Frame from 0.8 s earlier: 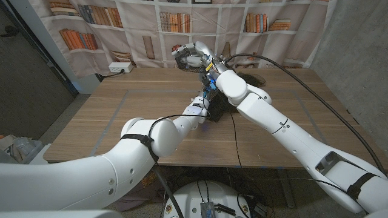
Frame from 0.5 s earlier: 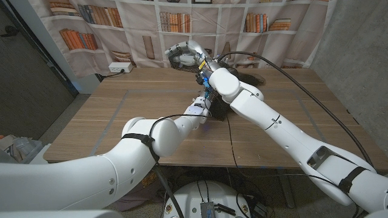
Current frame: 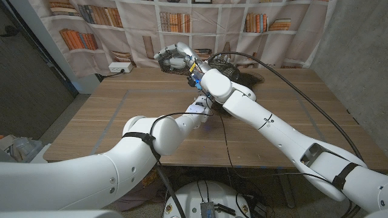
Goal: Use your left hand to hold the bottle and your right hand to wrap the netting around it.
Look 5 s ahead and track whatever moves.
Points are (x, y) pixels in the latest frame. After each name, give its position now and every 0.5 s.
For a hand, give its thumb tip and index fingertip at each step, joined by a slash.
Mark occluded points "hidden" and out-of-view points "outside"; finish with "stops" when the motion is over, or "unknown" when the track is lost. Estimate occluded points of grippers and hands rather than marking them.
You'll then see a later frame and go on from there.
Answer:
beige cylindrical bottle: (226, 71) (219, 68) (213, 64) (209, 62) (205, 59) (202, 57) (200, 54) (200, 52) stops
black mesh netting: (219, 84) (221, 83) (220, 82) (220, 81) (219, 80) (217, 78) (217, 76) (218, 75) (218, 74) stops
left robot hand: (206, 59)/(211, 55) (199, 57)/(204, 53) (195, 53)/(200, 49) (191, 50)/(196, 48) (186, 48)/(193, 46) (183, 45)/(190, 42) (181, 42)/(189, 37) (180, 39)/(188, 34) (179, 38)/(187, 33) stops
right robot hand: (164, 62)/(155, 58) (168, 73)/(159, 68) (178, 79)/(168, 74) (185, 80)/(175, 74) (192, 80)/(183, 75) (200, 82)/(191, 76) (206, 84)/(198, 78) (209, 85)/(201, 80) (212, 85)/(204, 80) (216, 83)/(209, 78) (221, 80)/(214, 74)

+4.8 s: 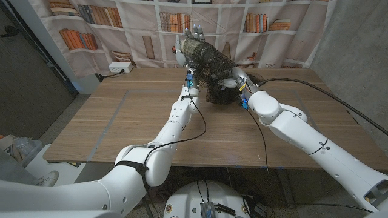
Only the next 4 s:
beige cylindrical bottle: (198, 50) (199, 54) (200, 59) (202, 64) (208, 69) (211, 74) (211, 76) (207, 76) (206, 77)
black mesh netting: (220, 74) (222, 76) (225, 77) (227, 78) (229, 78) (229, 77) (227, 75) (224, 75) (222, 76)
left robot hand: (178, 35)/(186, 28) (180, 39)/(189, 33) (182, 43)/(191, 38) (184, 47)/(193, 42) (192, 53)/(201, 49) (196, 56)/(206, 54) (196, 58)/(206, 56) (193, 59)/(203, 57) (192, 60)/(201, 58)
right robot hand: (218, 82)/(211, 76) (225, 75)/(218, 70) (232, 68)/(225, 63) (239, 61)/(232, 57) (238, 54)/(231, 49) (231, 47)/(224, 41) (221, 43)/(213, 36) (210, 44)/(202, 37) (203, 48)/(195, 41)

